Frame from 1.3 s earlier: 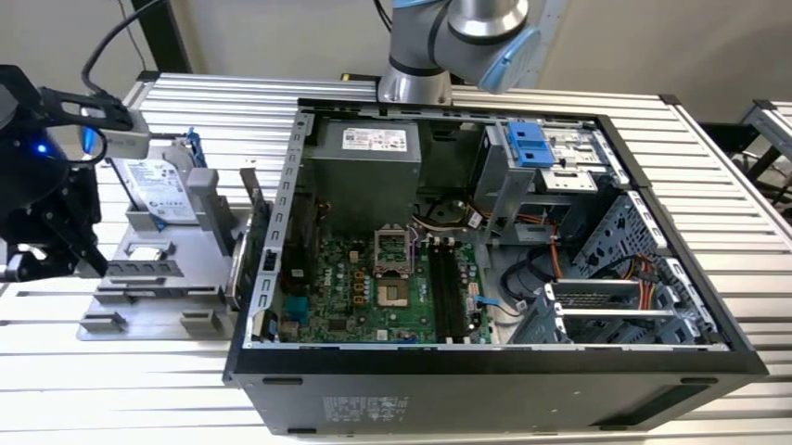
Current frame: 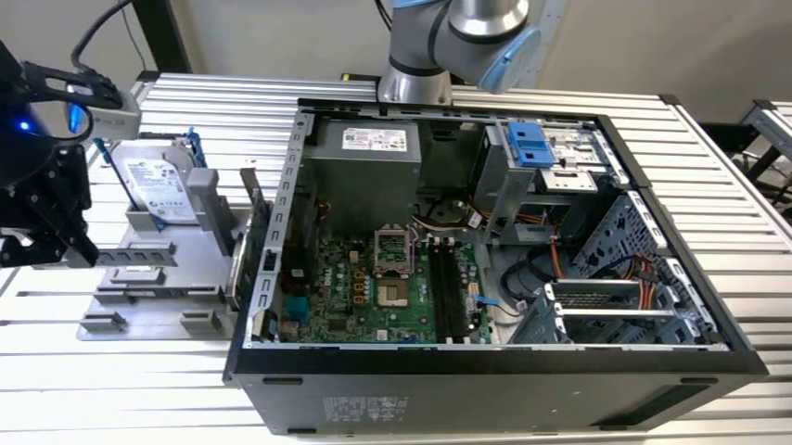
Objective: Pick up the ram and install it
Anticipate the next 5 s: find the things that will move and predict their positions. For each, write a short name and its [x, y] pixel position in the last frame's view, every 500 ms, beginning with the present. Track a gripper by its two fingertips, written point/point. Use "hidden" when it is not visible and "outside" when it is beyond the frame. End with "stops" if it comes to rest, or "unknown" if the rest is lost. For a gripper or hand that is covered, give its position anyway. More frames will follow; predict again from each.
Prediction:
RAM stick: [105, 257] [101, 253] [97, 249] [93, 245] [89, 241] [85, 237] [81, 233] [77, 229] [72, 224] [68, 219] [63, 213]
gripper: [86, 259]/[86, 259] [83, 255]/[83, 255] [80, 251]/[80, 251] [76, 247]/[76, 247] [72, 242]/[72, 242] [69, 238]/[69, 238] [65, 234]/[65, 234] [62, 230]/[62, 230] [58, 225]/[58, 225] [53, 220]/[53, 220] [49, 215]/[49, 215]

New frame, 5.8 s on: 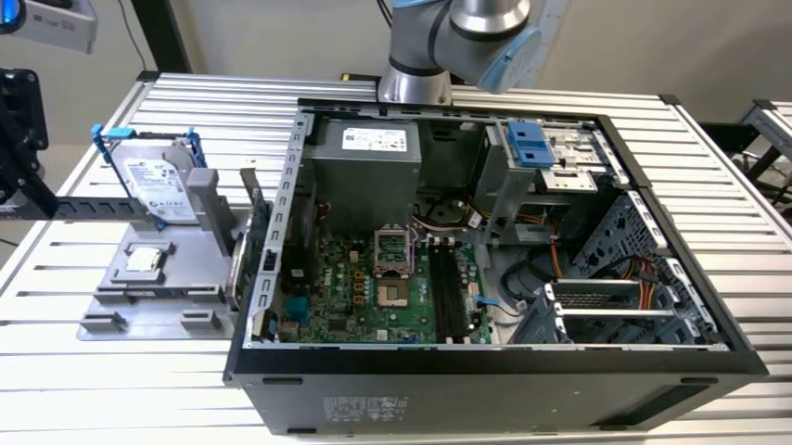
RAM stick: [59, 209] [65, 209] [71, 209] [77, 209] [87, 209] [105, 210] [123, 210] [145, 211] [166, 211] [187, 211] [210, 211]
gripper: [46, 210]/[46, 210] [45, 210]/[45, 210] [46, 210]/[46, 210] [58, 210]/[58, 210] [73, 211]/[73, 211] [91, 211]/[91, 211] [109, 211]/[109, 211] [129, 211]/[129, 211] [151, 212]/[151, 212] [174, 212]/[174, 212] [198, 213]/[198, 213]

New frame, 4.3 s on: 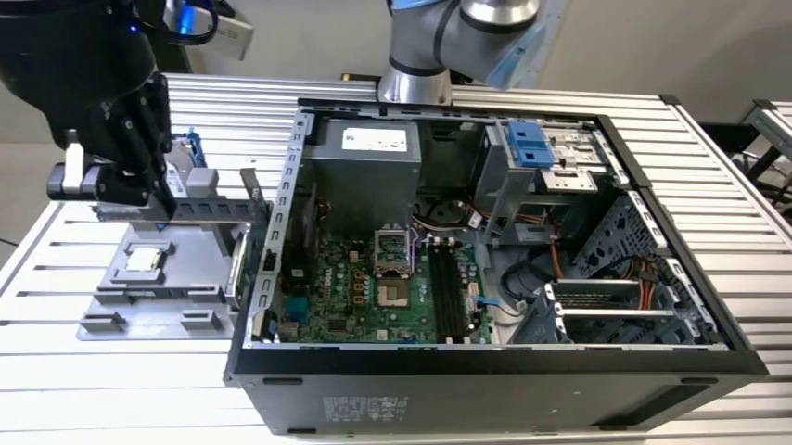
RAM stick: [178, 211] [201, 211] [224, 211] [247, 211] [271, 212] [296, 212] [321, 212] [346, 213] [374, 213] [401, 214] [429, 214]
gripper: [165, 212]/[165, 212] [188, 212]/[188, 212] [212, 213]/[212, 213] [235, 213]/[235, 213] [261, 214]/[261, 214] [287, 214]/[287, 214] [312, 215]/[312, 215] [337, 215]/[337, 215] [361, 216]/[361, 216] [386, 217]/[386, 217] [416, 217]/[416, 217]

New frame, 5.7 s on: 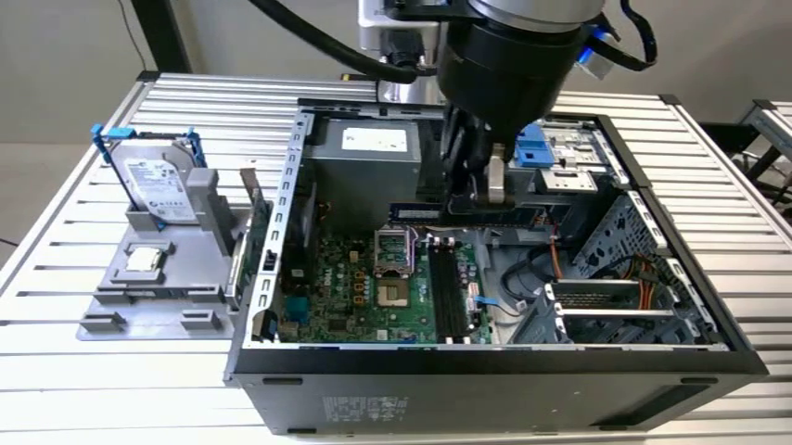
RAM stick: [468, 215] [488, 215] [508, 215] [524, 215] [521, 210] [516, 198] [512, 187] [508, 179] [507, 176] [506, 172] [505, 169]
gripper: [451, 218]/[451, 218] [476, 219]/[476, 219] [501, 220]/[501, 220] [504, 220]/[504, 220] [503, 214]/[503, 214] [499, 201]/[499, 201] [496, 190]/[496, 190] [493, 180]/[493, 180] [491, 173]/[491, 173] stops

